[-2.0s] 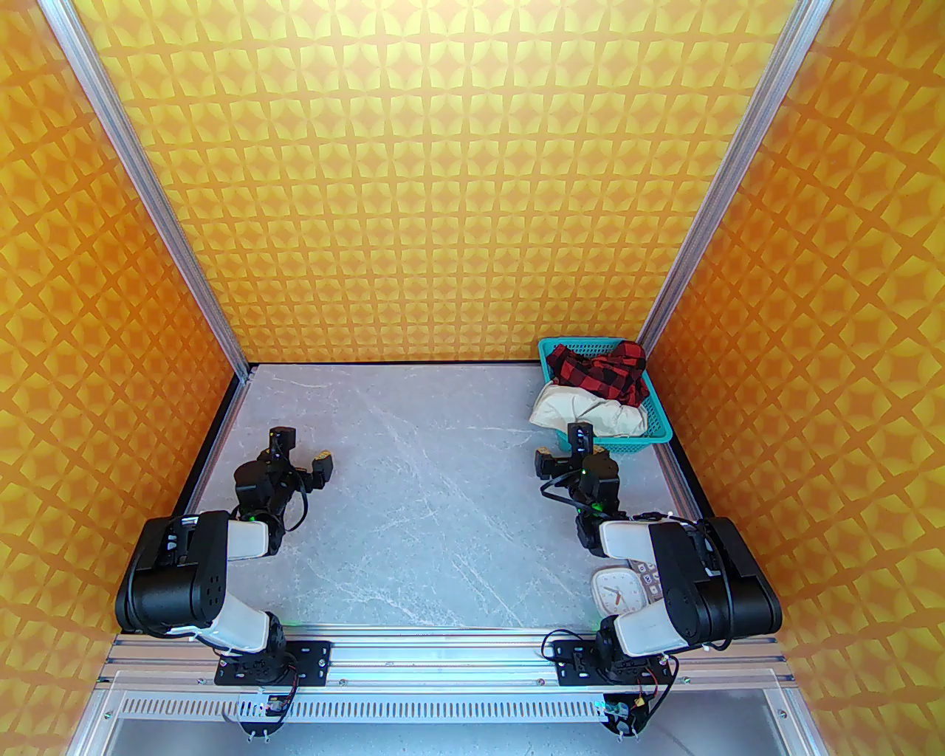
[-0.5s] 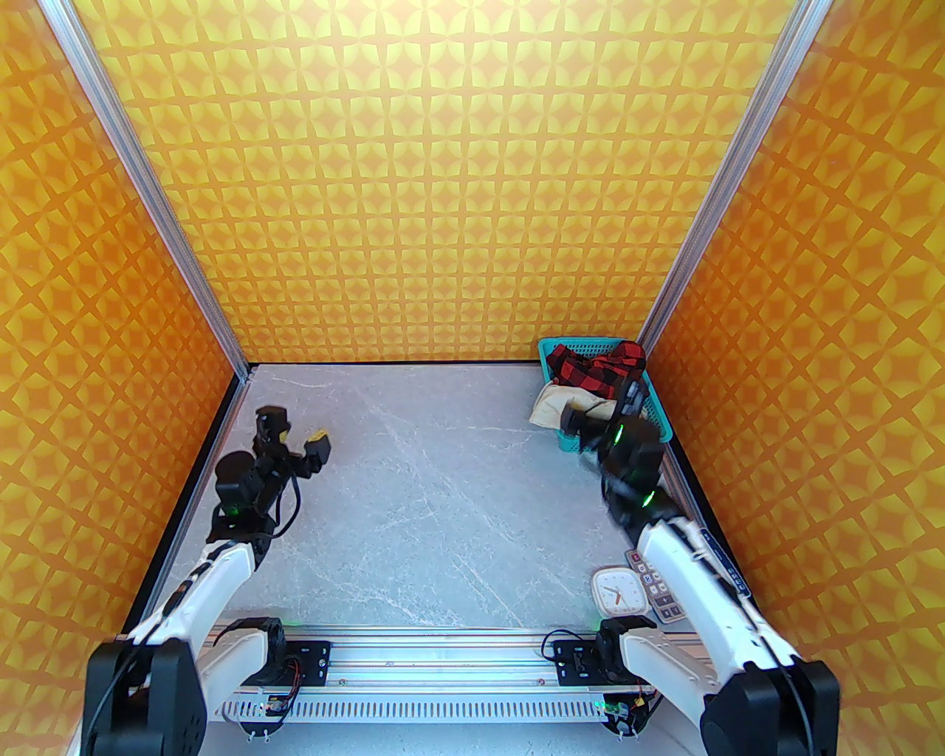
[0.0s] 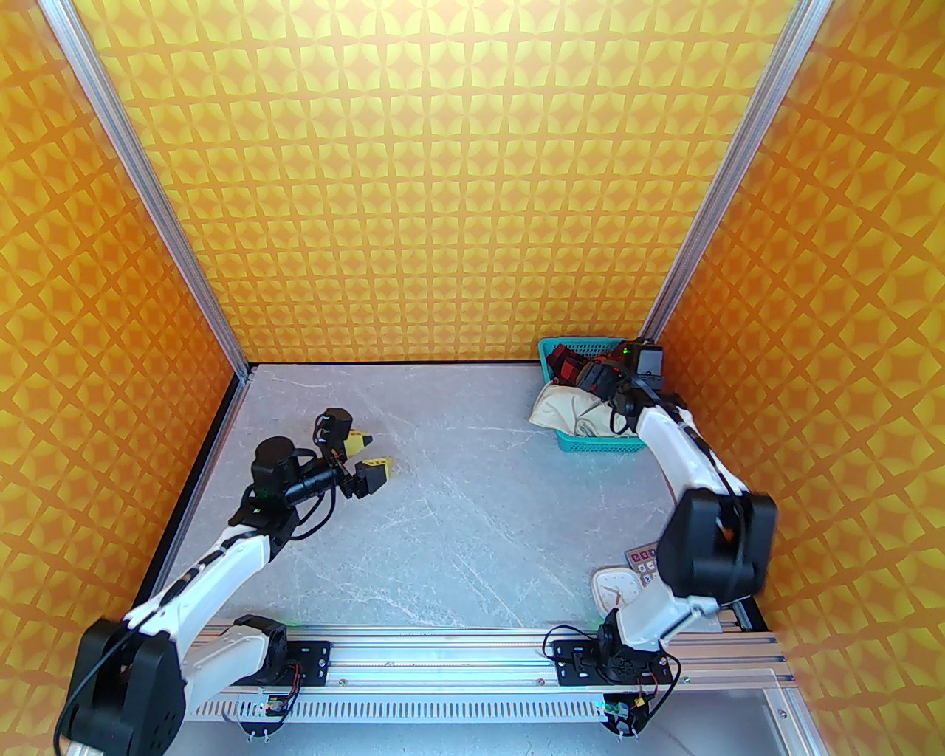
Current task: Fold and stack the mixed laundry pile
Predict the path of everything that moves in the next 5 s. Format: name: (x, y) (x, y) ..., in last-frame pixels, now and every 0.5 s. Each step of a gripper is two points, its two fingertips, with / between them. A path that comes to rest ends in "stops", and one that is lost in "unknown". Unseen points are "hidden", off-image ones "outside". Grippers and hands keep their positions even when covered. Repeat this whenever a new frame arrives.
red and black plaid shirt: (600, 371) (600, 371) (598, 369) (570, 365) (487, 345) (433, 465) (439, 467) (438, 465) (433, 459) (431, 468) (431, 488)
left gripper: (393, 462)/(372, 437) (399, 464)/(380, 443) (399, 458)/(382, 440) (399, 453)/(381, 436) (387, 447)/(368, 425) (375, 447)/(353, 434) (387, 486)/(370, 463) (380, 482)/(368, 460) (360, 448)/(354, 436) (351, 426)/(348, 420) (357, 445)/(350, 432)
right gripper: (580, 376)/(602, 369) (586, 369)/(598, 363) (558, 371)/(565, 366) (503, 328)/(509, 323) (424, 270)/(430, 266) (400, 394)/(408, 388) (456, 452)/(468, 434) (493, 453)/(504, 434) (518, 415)/(525, 405) (506, 396)/(511, 390) (468, 431)/(478, 419)

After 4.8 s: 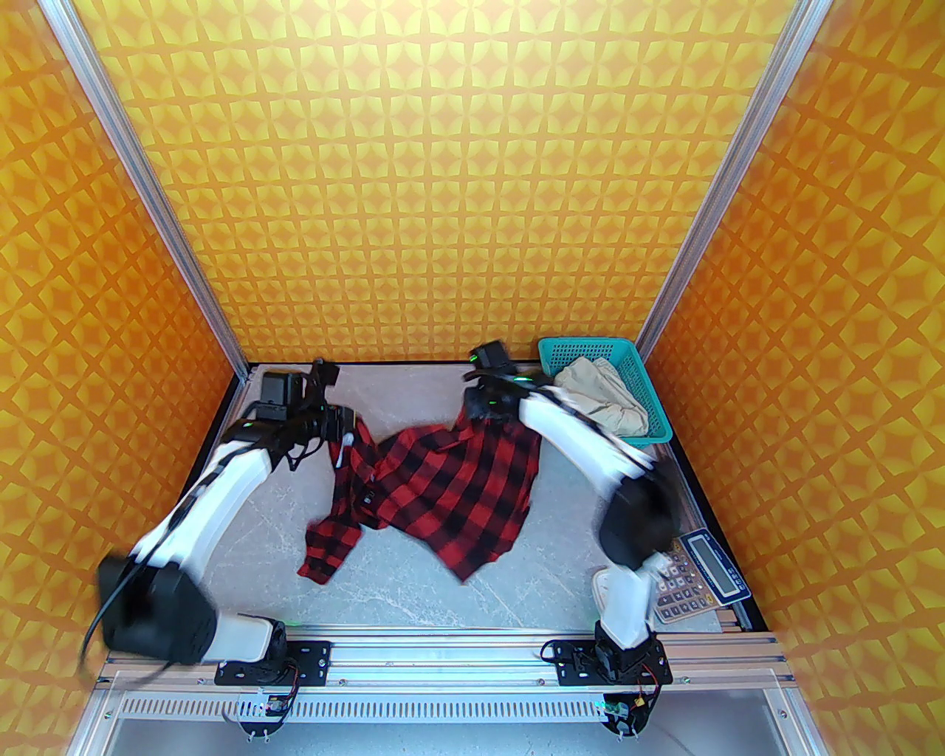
red and black plaid shirt: (434, 486) (425, 490) (425, 483) (424, 468) (387, 462) (388, 466) (398, 472) (408, 478) (408, 476) (407, 462) (378, 457)
left gripper: (354, 422)/(351, 416) (360, 478)/(347, 456) (346, 492)/(340, 480) (329, 468)/(326, 462) (257, 410)/(251, 403) (267, 409)/(258, 400) (297, 421)/(285, 411) (328, 434)/(312, 422) (329, 483)/(320, 474) (325, 461)/(322, 455) (283, 419)/(278, 412)
right gripper: (465, 402)/(471, 394) (472, 475)/(489, 456) (440, 526)/(450, 513) (442, 515)/(447, 508) (501, 445)/(505, 439) (506, 440)/(513, 431) (499, 452)/(509, 439) (492, 464)/(505, 446) (501, 494)/(508, 481) (495, 472)/(499, 465) (525, 447)/(530, 439)

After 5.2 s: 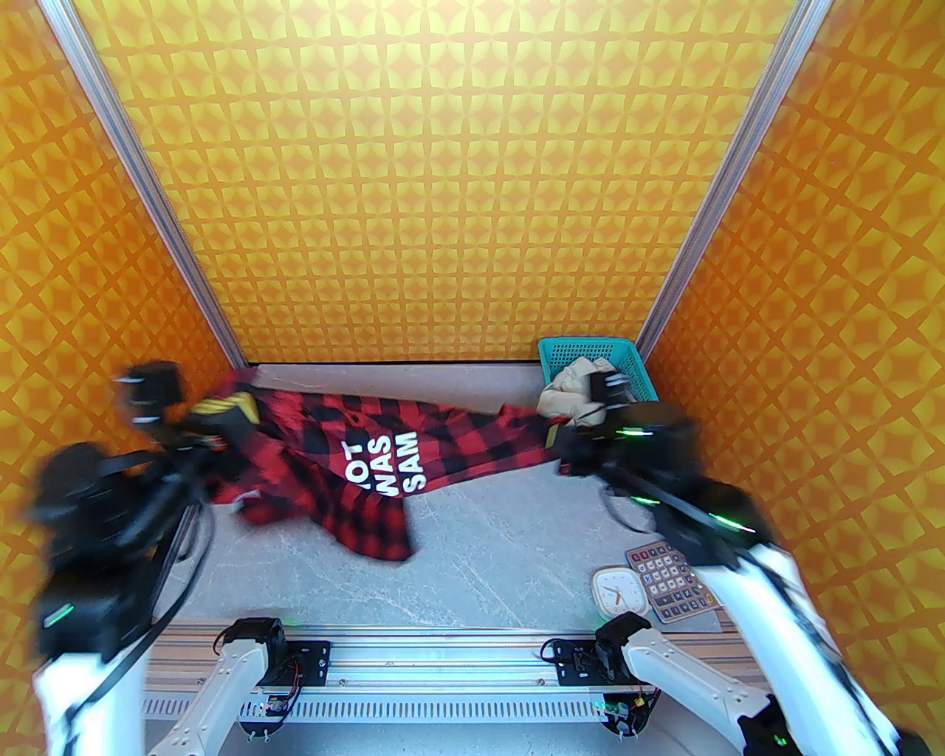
red and black plaid shirt: (359, 459) (373, 485) (384, 506) (384, 506) (384, 506) (384, 506) (385, 500) (386, 494) stops
left gripper: (255, 403)/(250, 396) (297, 414)/(292, 406) (336, 438)/(330, 429) (363, 515)/(345, 498) (375, 564)/(359, 545) (378, 582)/(372, 574) (363, 504)/(357, 498) (347, 427)/(341, 422) (342, 382)/(336, 378) stops
right gripper: (548, 437)/(552, 430) (512, 441)/(517, 434) (483, 449)/(490, 440) (486, 470)/(498, 453) (490, 477)/(502, 458) (496, 474)/(506, 456) (495, 463)/(506, 447) (494, 452)/(505, 438) (489, 450)/(503, 434) (485, 451)/(503, 437) (481, 447)/(499, 431)

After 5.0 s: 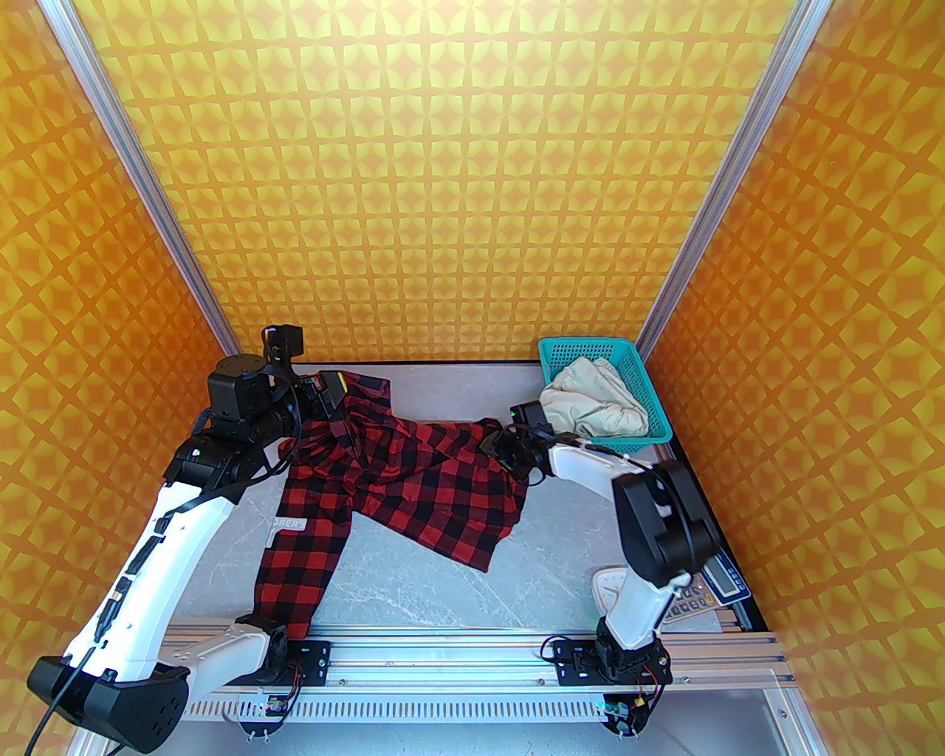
red and black plaid shirt: (387, 487) (387, 487) (385, 486) (381, 456) (388, 464) (389, 476) (387, 480) (400, 489) (404, 490) (406, 489) (405, 474)
left gripper: (344, 382)/(338, 378) (344, 382)/(338, 378) (331, 385)/(325, 381) (320, 316)/(316, 311) (350, 326)/(346, 322) (361, 383)/(348, 374) (359, 478)/(346, 462) (359, 491)/(344, 474) (373, 452)/(361, 438) (391, 406)/(382, 396) (396, 381)/(387, 374)
right gripper: (481, 447)/(499, 431) (489, 447)/(496, 439) (498, 430)/(502, 424) (501, 379)/(506, 373) (494, 378)/(498, 372) (487, 437)/(498, 423) (476, 506)/(488, 489) (489, 539)/(496, 527) (488, 495)/(494, 484) (481, 434)/(487, 422) (474, 422)/(481, 412)

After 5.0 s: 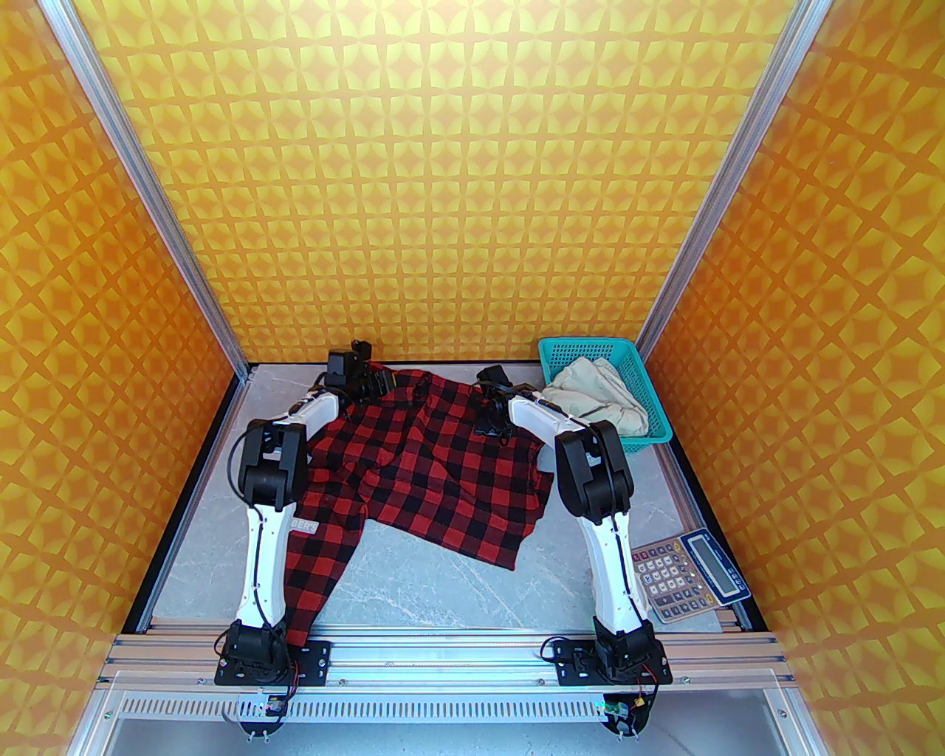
left gripper: (396, 381)/(387, 374) (371, 416)/(359, 405) (331, 474)/(319, 462) (320, 480)/(312, 470) (322, 488)/(317, 482) (321, 493)/(314, 485) (322, 494)/(311, 480) (345, 457)/(335, 443) (367, 406)/(360, 397) (333, 405)/(328, 398) (333, 393)/(324, 383)
right gripper: (474, 422)/(481, 412) (481, 450)/(492, 436) (462, 467)/(474, 450) (456, 438)/(465, 427) (457, 421)/(463, 413) (464, 423)/(471, 414) (486, 458)/(496, 445) (497, 485)/(507, 471) (501, 501)/(508, 490) (501, 497)/(507, 484) (496, 461)/(504, 442)

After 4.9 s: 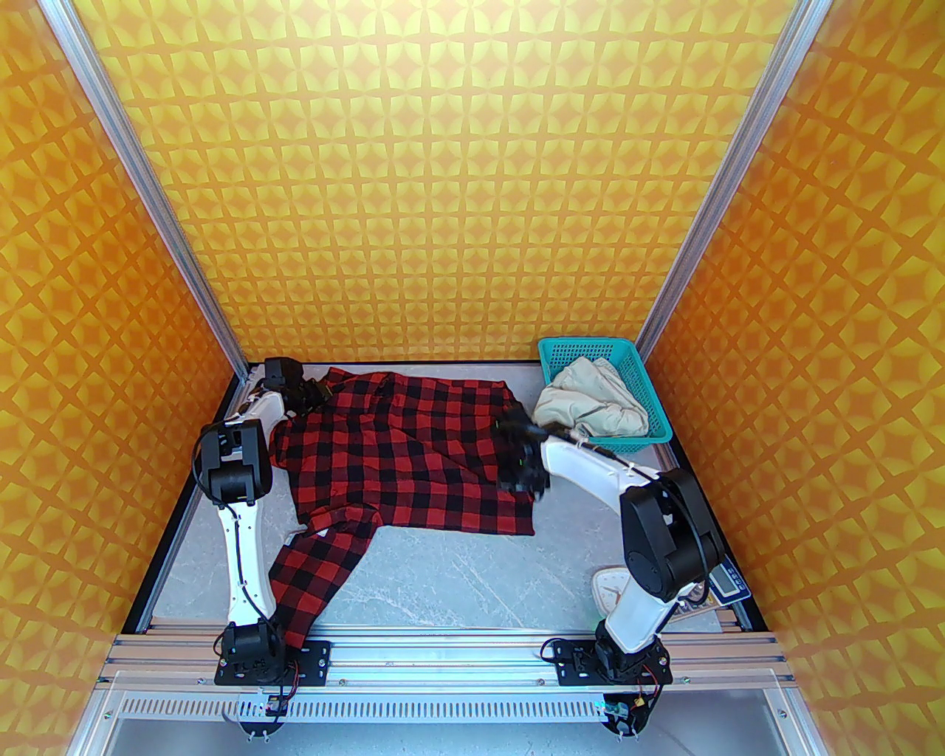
left gripper: (331, 393)/(322, 382) (341, 392)/(333, 383) (351, 390)/(345, 384) (354, 406)/(347, 399) (346, 445)/(337, 436) (338, 485)/(327, 474) (327, 495)/(319, 486) (326, 485)/(319, 479) (338, 458)/(331, 450) (351, 431)/(343, 422) (359, 415)/(350, 405)
right gripper: (496, 467)/(505, 447) (493, 437)/(501, 422) (490, 408)/(497, 397) (492, 406)/(498, 398) (500, 446)/(507, 437) (508, 487)/(516, 475) (512, 489)/(519, 479) (509, 475)/(515, 467) (497, 452)/(505, 443) (485, 429)/(494, 419) (478, 415)/(487, 405)

